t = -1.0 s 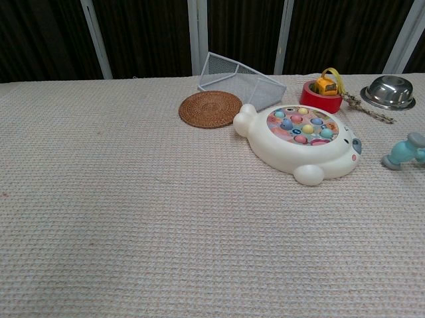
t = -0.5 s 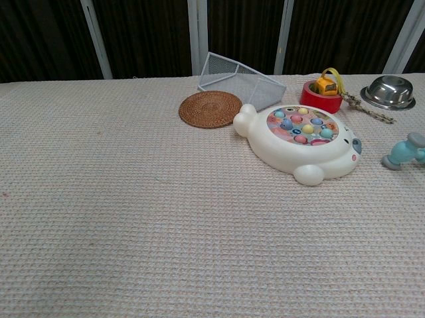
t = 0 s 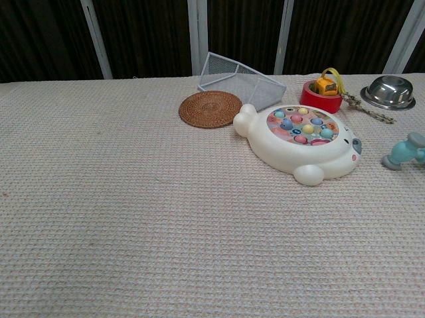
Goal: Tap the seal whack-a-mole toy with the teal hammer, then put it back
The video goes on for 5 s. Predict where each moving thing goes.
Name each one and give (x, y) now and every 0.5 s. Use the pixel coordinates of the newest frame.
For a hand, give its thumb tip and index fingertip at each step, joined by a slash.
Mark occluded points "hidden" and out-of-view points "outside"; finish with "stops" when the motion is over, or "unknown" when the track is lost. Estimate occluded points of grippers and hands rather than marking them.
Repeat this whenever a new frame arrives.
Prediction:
teal toy hammer: (414, 152) (414, 152) (414, 152) (414, 152) (414, 152) (414, 151) (413, 150) (412, 144) (409, 130) (371, 96) (345, 104)
five-fingered robot hand: outside outside (423, 161)/(407, 136) (421, 163)/(412, 142) (419, 161)/(413, 147) (416, 160)/(410, 152) (416, 160)/(408, 156) (417, 154)/(408, 152) (412, 140)/(403, 138) (376, 104)/(367, 103) (350, 110)/(342, 109)

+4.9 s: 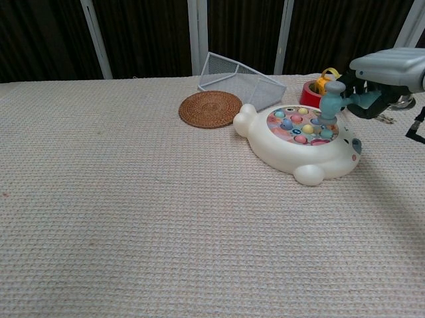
teal toy hammer: (344, 102) (347, 113) (345, 105) (349, 103) (377, 105) (416, 124) (422, 146) (424, 156) stops
five-fingered robot hand: (349, 108)/(341, 107) (352, 119)/(345, 117) (350, 111)/(342, 111) (355, 109)/(347, 109) (383, 111)/(375, 112) (423, 126)/(414, 127) outside outside outside (424, 154)/(414, 134) (424, 141)/(413, 127)

